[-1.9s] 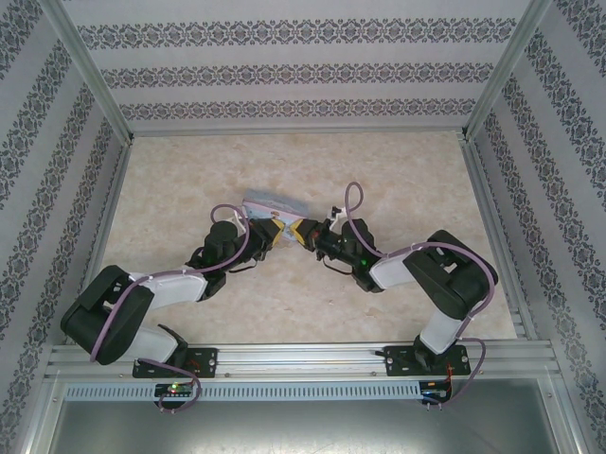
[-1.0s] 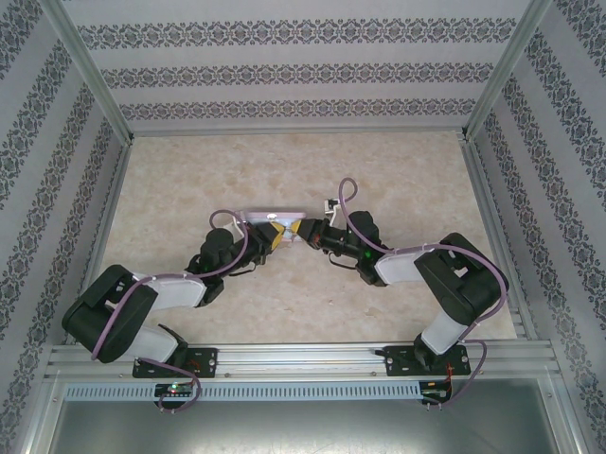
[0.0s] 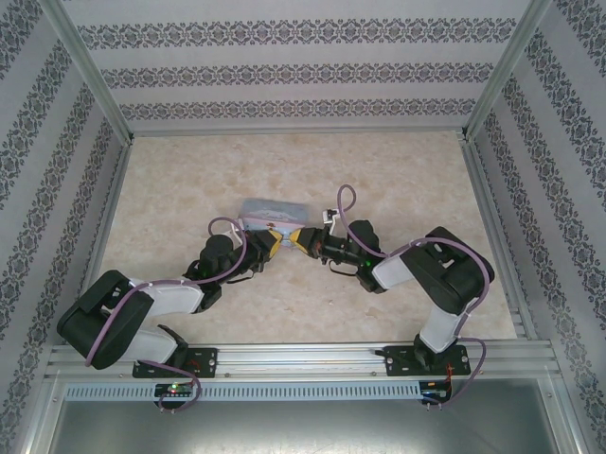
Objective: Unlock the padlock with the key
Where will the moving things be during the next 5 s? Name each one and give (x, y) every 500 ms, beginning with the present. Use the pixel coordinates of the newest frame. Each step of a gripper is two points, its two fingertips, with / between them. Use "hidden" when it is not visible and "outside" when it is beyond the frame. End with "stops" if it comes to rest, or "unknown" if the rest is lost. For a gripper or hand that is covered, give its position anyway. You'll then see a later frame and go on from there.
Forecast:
light blue cartoon tin box: (275, 222) (274, 226) (274, 230) (273, 234) (271, 234) stops
robot's right gripper: (292, 236)/(292, 236) (290, 250)/(290, 250) (299, 240)/(299, 241) (309, 238)/(309, 239) (299, 240)/(300, 241) (293, 238)/(293, 238) (292, 238)/(292, 238) (289, 237)/(289, 237) stops

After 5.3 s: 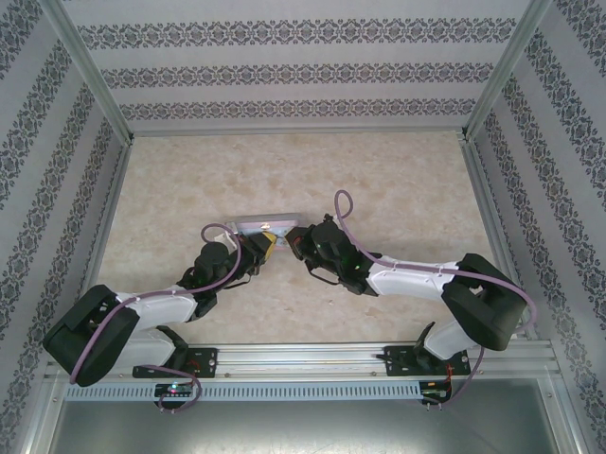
robot's right gripper: (286, 235)/(286, 236) (281, 231)/(281, 231) (280, 230)/(280, 231) (291, 230)/(292, 230) (288, 241)/(288, 241) (282, 237)/(283, 238) (281, 236)/(281, 236) (280, 235)/(281, 236) (279, 236)/(279, 236) (277, 236)/(277, 236) (272, 239)/(272, 239)

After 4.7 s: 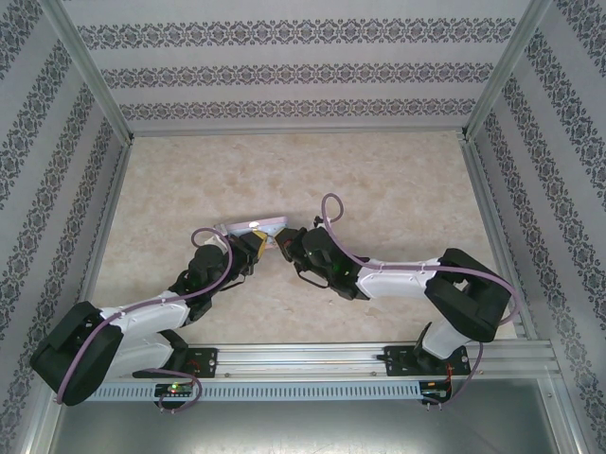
robot's right gripper: (275, 236)/(276, 236) (272, 239)/(272, 239) (272, 239)/(272, 239) (272, 240)/(272, 240) (283, 248)/(283, 249) (284, 240)/(284, 240) (275, 247)/(275, 247) (271, 246)/(272, 246) (269, 244)/(270, 245) stops

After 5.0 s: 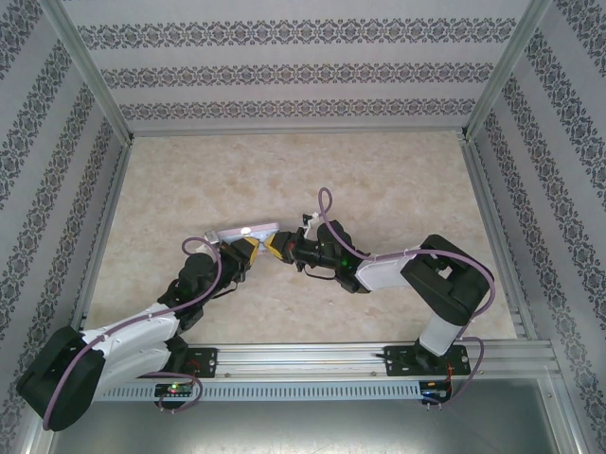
robot's right gripper: (266, 243)/(266, 243) (267, 243)/(267, 244) (266, 246)/(266, 246) (265, 246)/(265, 247) (261, 241)/(262, 241) (265, 240)/(265, 241) (264, 239)/(264, 239) (267, 239)/(267, 239) (272, 235)/(272, 235) stops

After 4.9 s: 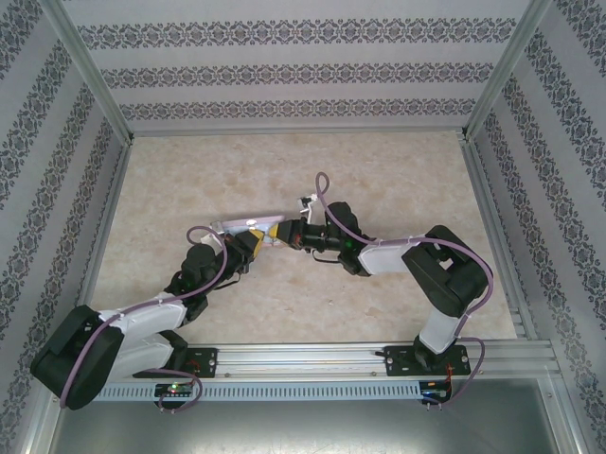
light blue cartoon tin box: (253, 233) (256, 231) (259, 229) (256, 227) (253, 226) (248, 223) (239, 220) (238, 228) (247, 232) (261, 231) (271, 229)
small blue padlock: (261, 233) (265, 232) (266, 232) (263, 231) (260, 230) (256, 226) (249, 225) (248, 235) (256, 240) (267, 236) (275, 232)
small silver key: (269, 233) (272, 233) (274, 232) (270, 232) (267, 230) (262, 228) (255, 227) (257, 240) (265, 247) (276, 243) (284, 239)
robot's left gripper: (263, 236)/(263, 235) (266, 238)/(267, 237) (269, 234)/(269, 233) (263, 233)/(264, 232) (260, 232)/(260, 231) (258, 229)/(258, 228) (250, 226)/(250, 225) (248, 239)/(248, 238) (256, 246)/(257, 246) (267, 239)/(268, 238) (277, 235)/(277, 234)
robot's right gripper: (271, 231)/(271, 231) (276, 234)/(276, 234) (278, 230)/(278, 230) (273, 231)/(273, 231) (268, 229)/(268, 230) (261, 226)/(262, 226) (253, 222)/(254, 222) (249, 227)/(253, 236) (274, 238)/(284, 248) (287, 243)/(300, 239) (290, 254)/(301, 244)

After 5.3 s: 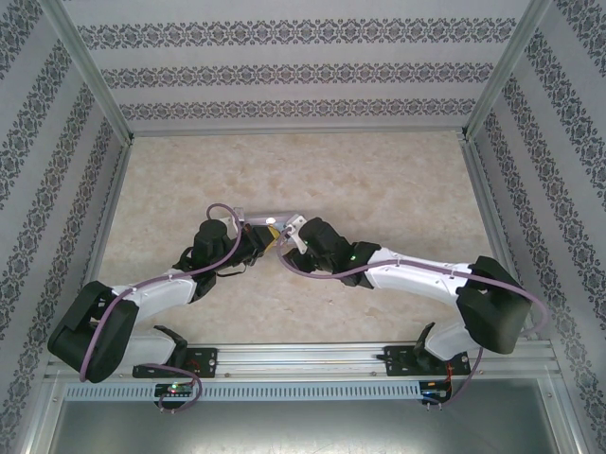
light blue cartoon tin box: (272, 229) (273, 229) (273, 228) (274, 227) (284, 225) (288, 220) (285, 216) stops
small blue padlock: (276, 232) (277, 232) (278, 232) (279, 233) (284, 245) (290, 252) (291, 249) (291, 245) stops
small silver key: (284, 237) (284, 237) hidden (287, 239) (291, 252) (295, 261) (297, 259) (295, 255) stops
robot's left gripper: (277, 235)/(278, 234) (278, 236)/(279, 235) (278, 236)/(279, 235) (279, 237)/(279, 236) (286, 254)/(287, 253) (281, 260)/(292, 252) (270, 252)/(289, 239) (259, 209)/(285, 199) (249, 213)/(277, 205) (248, 214)/(276, 206) (245, 217)/(274, 211)
robot's right gripper: (288, 254)/(299, 244) (279, 245)/(288, 237) (283, 241)/(287, 238) (281, 245)/(292, 237) (290, 249)/(306, 249) (293, 248)/(310, 253) (301, 212)/(317, 221) (298, 238)/(310, 240) (290, 250)/(300, 250) (290, 246)/(296, 246) (296, 246)/(296, 246)

